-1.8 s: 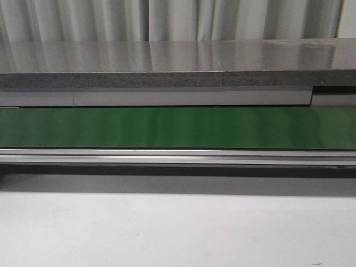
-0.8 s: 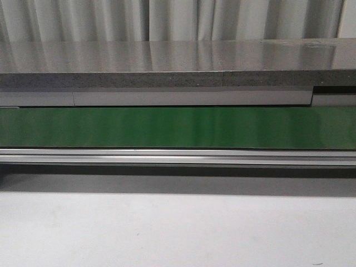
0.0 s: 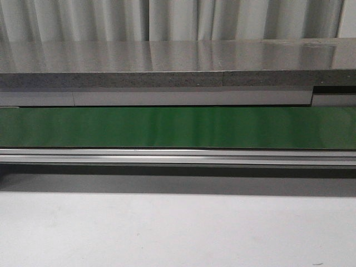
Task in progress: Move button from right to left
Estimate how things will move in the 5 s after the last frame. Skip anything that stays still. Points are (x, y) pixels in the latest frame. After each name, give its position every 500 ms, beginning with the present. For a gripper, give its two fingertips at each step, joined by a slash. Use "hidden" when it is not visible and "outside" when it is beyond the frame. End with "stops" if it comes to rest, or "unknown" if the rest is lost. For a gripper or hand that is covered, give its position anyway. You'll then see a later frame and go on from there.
black push button with yellow cap: hidden hidden hidden hidden hidden hidden hidden hidden (353, 111) (336, 112) (314, 112)

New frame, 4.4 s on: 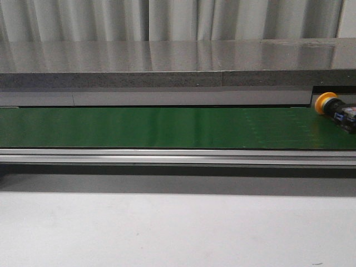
black push button with yellow cap: (341, 112) (319, 112) (296, 112) (273, 112) (250, 112) (226, 112) (203, 112) (180, 112) (157, 112) (135, 112) (112, 104)
black robot gripper: outside outside outside outside outside outside outside (68, 67)/(123, 50) (94, 89)/(152, 79) (92, 105)/(150, 97) (81, 110)/(133, 105)

